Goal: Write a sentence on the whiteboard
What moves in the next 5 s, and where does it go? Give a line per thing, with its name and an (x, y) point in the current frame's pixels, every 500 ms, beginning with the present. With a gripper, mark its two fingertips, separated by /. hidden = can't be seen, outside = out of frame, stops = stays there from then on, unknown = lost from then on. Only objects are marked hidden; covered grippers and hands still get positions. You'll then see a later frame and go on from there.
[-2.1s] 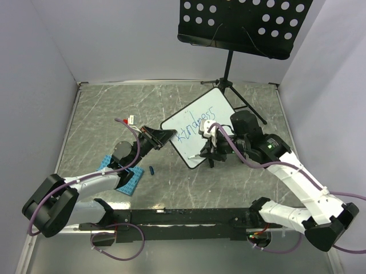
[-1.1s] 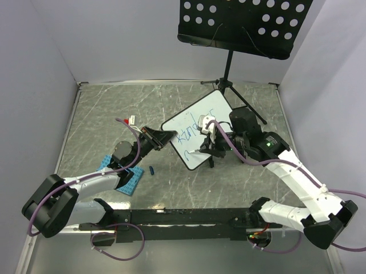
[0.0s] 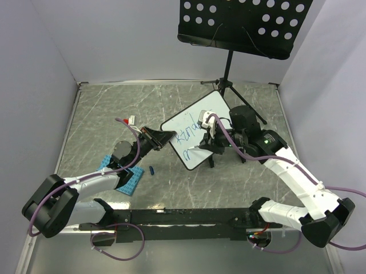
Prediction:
white marker pen: (200, 146) (205, 149) (206, 152) (208, 144) (207, 143) (207, 143) (207, 143) (206, 147) (206, 149) (206, 143) (206, 142)
robot's right gripper: (199, 146)/(200, 143) (203, 148)/(204, 146) (206, 152)/(206, 149) (208, 144)/(209, 141) (207, 142)/(208, 140) (207, 141)/(208, 139) (207, 142)/(208, 140) (205, 146)/(205, 144) (207, 150)/(208, 148) (206, 142)/(207, 140) (206, 142)/(206, 140)

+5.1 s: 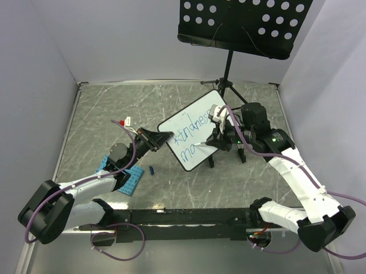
white marker pen: (206, 142) (210, 144) (210, 140) (210, 136) (210, 134) (213, 137) (216, 139) (214, 134) stops
robot's right gripper: (206, 142)/(207, 140) (210, 144)/(211, 142) (207, 139)/(208, 137) (210, 133)/(211, 131) (208, 133)/(209, 131) (211, 141)/(212, 139) (215, 137)/(216, 135) (213, 134)/(214, 132) stops

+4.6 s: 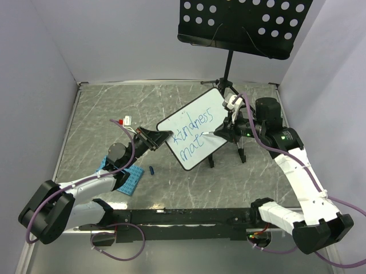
white marker pen: (215, 132) (214, 131) (215, 134) (216, 139) (217, 136) (217, 133) (218, 130) (218, 128) (217, 133) (221, 132) (222, 127)
robot's right gripper: (214, 132)/(215, 130) (213, 131)/(214, 129) (213, 131)/(214, 129) (215, 139)/(216, 137) (218, 136)/(219, 134) (217, 132)/(218, 130) (219, 130)/(221, 129) (217, 127)/(218, 125) (216, 133)/(218, 132) (221, 132)/(223, 131) (221, 126)/(222, 124)

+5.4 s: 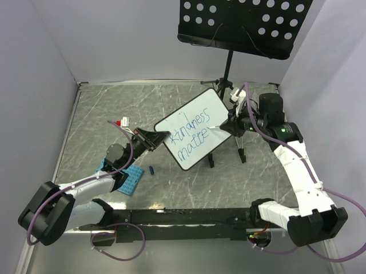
white marker pen: (221, 127) (222, 132) (223, 129) (225, 123) (225, 122) (226, 125) (226, 131) (225, 131) (227, 127) stops
robot's right gripper: (220, 126)/(222, 125) (221, 133)/(223, 132) (219, 126)/(220, 124) (224, 121)/(225, 120) (224, 120)/(226, 119) (225, 127)/(226, 125) (227, 131)/(228, 130) (224, 129)/(225, 127) (227, 127)/(228, 125) stops

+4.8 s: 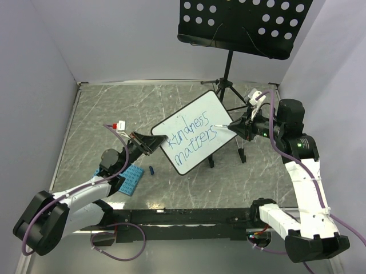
white marker pen: (228, 126) (228, 126) (228, 127) (229, 129) (222, 139) (217, 149) (216, 146) (218, 150) (216, 147) (216, 142) (216, 140)
robot's right gripper: (228, 126)/(230, 124) (228, 126)/(230, 124) (228, 127)/(229, 125) (229, 127)/(230, 125) (227, 130)/(229, 128) (216, 150)/(216, 147) (215, 145)/(215, 142) (216, 150)/(217, 147) (215, 150)/(216, 147) (213, 140)/(214, 138) (217, 148)/(218, 145)

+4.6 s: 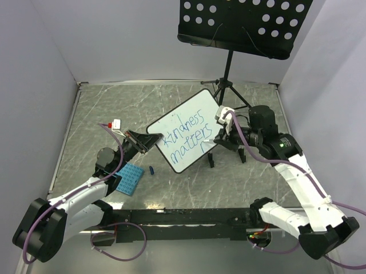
white marker pen: (216, 140) (216, 140) (217, 140) (219, 140) (223, 146) (224, 142) (224, 136) (224, 136) stops
robot's right gripper: (214, 140)/(215, 138) (218, 150)/(219, 148) (216, 145)/(217, 143) (218, 139)/(219, 137) (221, 147)/(222, 144) (223, 139)/(224, 137) stops

